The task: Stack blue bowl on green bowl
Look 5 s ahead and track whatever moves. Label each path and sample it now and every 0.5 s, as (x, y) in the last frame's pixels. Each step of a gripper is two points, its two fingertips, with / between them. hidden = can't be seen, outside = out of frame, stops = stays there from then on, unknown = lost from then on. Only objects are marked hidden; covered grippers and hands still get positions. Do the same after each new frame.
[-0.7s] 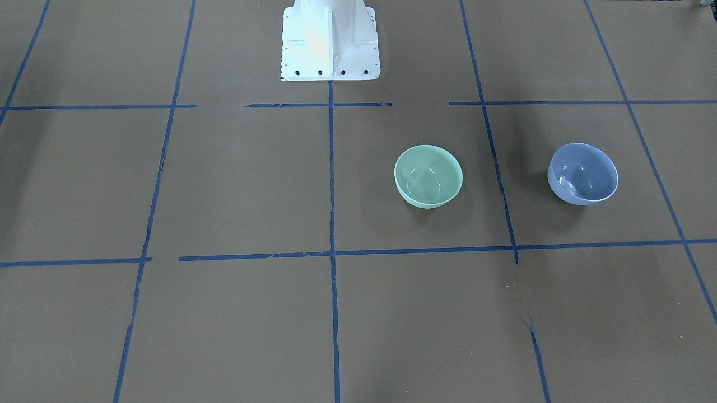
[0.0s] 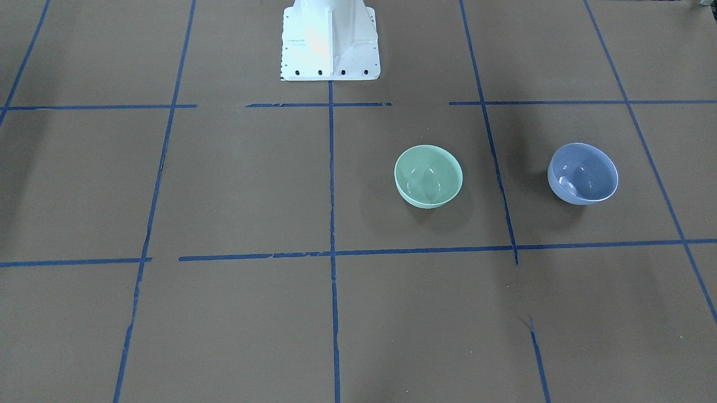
blue bowl: (583, 174) (583, 174) (583, 174) (583, 174) (583, 174) (589, 170) (612, 154) (636, 138) (615, 135) (542, 146) (469, 157)
robot's left gripper: outside outside/(688, 157) (645, 168)/(609, 169) (629, 175)/(596, 175) (618, 172)/(585, 171) (609, 170)/(593, 169) (610, 152)/(609, 152) (653, 139)/(651, 139) (653, 120)/(651, 120) (540, 126)/(538, 126) (481, 155)/(479, 155)

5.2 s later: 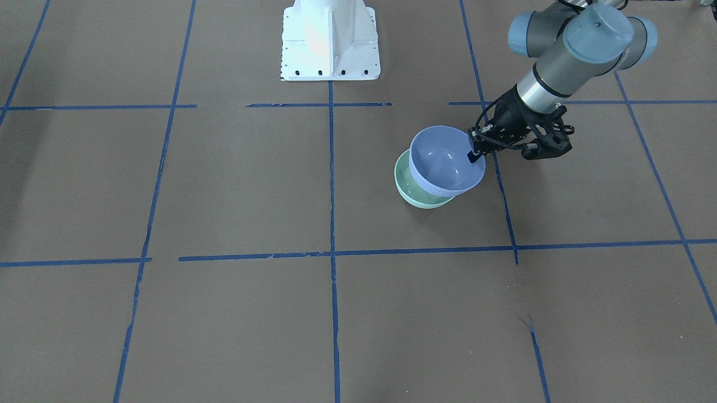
blue bowl: (446, 160) (443, 159) (437, 164) (430, 172) stops
robot's left gripper: (474, 158)/(472, 158) (468, 158)/(467, 158) (466, 156)/(463, 157) (472, 150)/(444, 151) (488, 149)/(453, 147) (570, 166)/(526, 160) (697, 168)/(644, 158) outside outside stops

